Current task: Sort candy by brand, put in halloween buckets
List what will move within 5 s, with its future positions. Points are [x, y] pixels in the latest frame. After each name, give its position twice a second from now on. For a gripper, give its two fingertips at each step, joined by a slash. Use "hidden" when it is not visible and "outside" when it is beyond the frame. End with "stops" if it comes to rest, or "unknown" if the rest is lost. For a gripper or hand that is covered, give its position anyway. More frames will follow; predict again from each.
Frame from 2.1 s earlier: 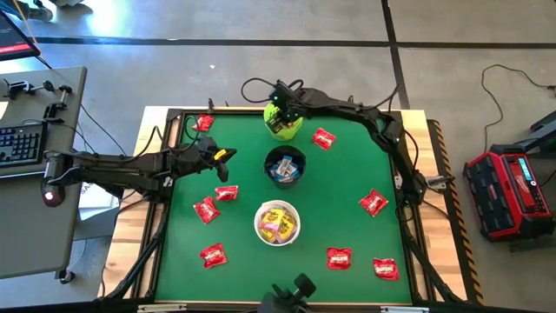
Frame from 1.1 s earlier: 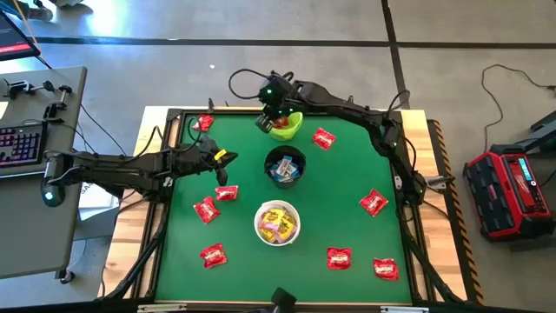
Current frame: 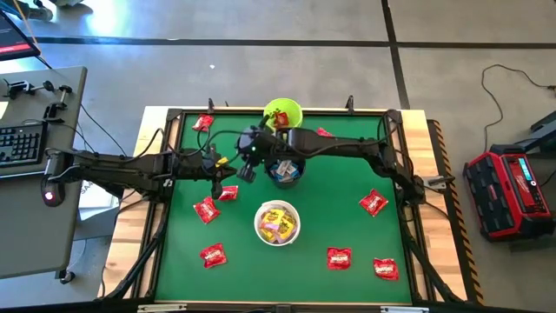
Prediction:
red Skittles packet: [374, 203] [374, 203] [374, 203] [374, 203] [374, 203] [373, 202] [370, 203] [362, 206] [365, 208] [368, 210] [345, 192]
robot's right gripper: [242, 152]/[242, 152] [238, 171]/[238, 171] [267, 175]/[267, 175] [332, 190]/[332, 190] [368, 211]/[373, 206] [363, 201]/[371, 194] [364, 197]/[366, 195] [358, 194]/[358, 194] [362, 203]/[368, 198] [372, 211]/[372, 210] [349, 192]/[349, 192]

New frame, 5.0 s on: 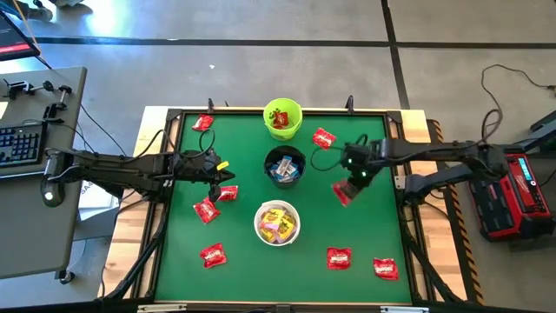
red Skittles packet: [345, 192] [298, 139] [292, 130] [287, 121] [281, 117] stops
red Skittles packet: [227, 193] [227, 193] [227, 193] [227, 193] [227, 193] [227, 193] [227, 193] [227, 193] [232, 188] [244, 156] [262, 125]
robot's left gripper: [235, 176]/[235, 176] [235, 174]/[235, 174] [235, 174]/[235, 174] [235, 174]/[235, 174] [232, 175]/[232, 176] [230, 181]/[231, 186] [227, 191]/[228, 199] [226, 193]/[227, 200] [232, 193]/[232, 193] [241, 153]/[241, 153] [262, 126]/[262, 126]
robot's right gripper: [349, 192]/[349, 192] [303, 140]/[303, 140] [286, 112]/[286, 112] [288, 112]/[288, 112] [287, 116]/[290, 115] [287, 112]/[288, 112] [290, 121]/[290, 121] [303, 123]/[303, 123] [304, 126]/[304, 126] [310, 127]/[310, 127] [311, 148]/[311, 148]

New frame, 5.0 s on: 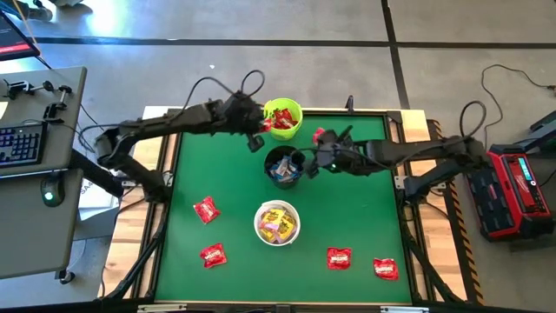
red Skittles packet: [262, 125] [281, 116] [281, 118] hidden hidden hidden hidden hidden hidden hidden hidden
robot's left gripper: [262, 126]/[262, 126] [277, 114]/[277, 114] [279, 117]/[279, 118] [280, 113]/[282, 119] [288, 115]/[290, 121] [294, 120]/[296, 126] [296, 123]/[298, 129] stops
robot's right gripper: [311, 148]/[311, 148] [319, 155]/[319, 155] [318, 160]/[318, 160] [316, 169]/[316, 169] [317, 196]/[319, 191] [338, 239]/[344, 231] [346, 254]/[354, 251] [343, 250]/[349, 248] [345, 253]/[351, 250] [347, 255]/[351, 252] [344, 258]/[345, 257]

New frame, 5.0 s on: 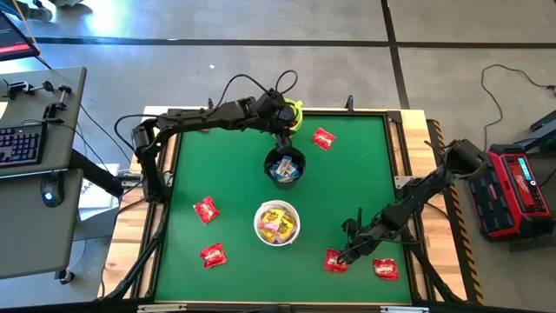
red Skittles packet: [336, 261] [326, 261] [323, 228] [306, 182] [301, 140] [293, 122] [286, 116] stops
robot's left gripper: [293, 126]/[295, 132] [300, 131]/[301, 133] [284, 136]/[285, 137] [258, 147]/[258, 148] [248, 149]/[248, 150] [247, 148]/[248, 149] [246, 143]/[246, 144] [244, 140]/[244, 141] [246, 167]/[246, 167] [228, 204]/[228, 204] [201, 241]/[201, 241]
robot's right gripper: [344, 258]/[345, 257] [334, 255]/[334, 255] [328, 225]/[328, 225] [311, 176]/[311, 176] [301, 133]/[301, 133] [295, 110]/[295, 110] [285, 102]/[285, 102] [286, 106]/[286, 105] [287, 112]/[287, 111] [279, 145]/[279, 145] [295, 169]/[295, 169]

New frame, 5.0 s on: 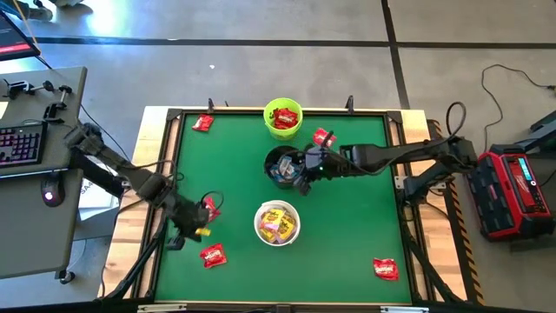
red Skittles packet: [213, 256] [213, 256] [213, 256] [212, 256] [206, 265] [232, 221] [258, 178] [280, 137] [283, 115] [280, 116] [281, 119]
robot's left gripper: [201, 241]/[201, 241] [202, 245]/[199, 252] [205, 249]/[203, 256] [203, 250]/[202, 254] [198, 259]/[198, 259] [218, 231]/[218, 231] [246, 177]/[246, 177] [271, 136]/[271, 136] [272, 117]/[272, 117] [270, 116]/[271, 117] [268, 106]/[270, 111]

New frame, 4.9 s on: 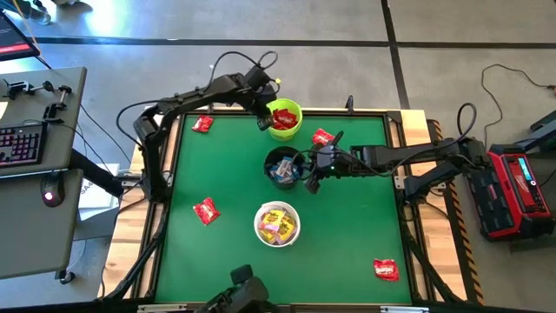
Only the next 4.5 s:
red Skittles packet: [203, 123] [203, 123] hidden hidden hidden hidden [202, 125] hidden [237, 133] [260, 123]
robot's left gripper: [269, 112]/[271, 116] [245, 93]/[248, 99] [208, 118]/[212, 123] [201, 122]/[206, 129] [201, 125]/[206, 131] [201, 128]/[204, 132] [205, 130]/[205, 130] [218, 125]/[218, 125] [238, 133]/[238, 133] [258, 122]/[258, 122]

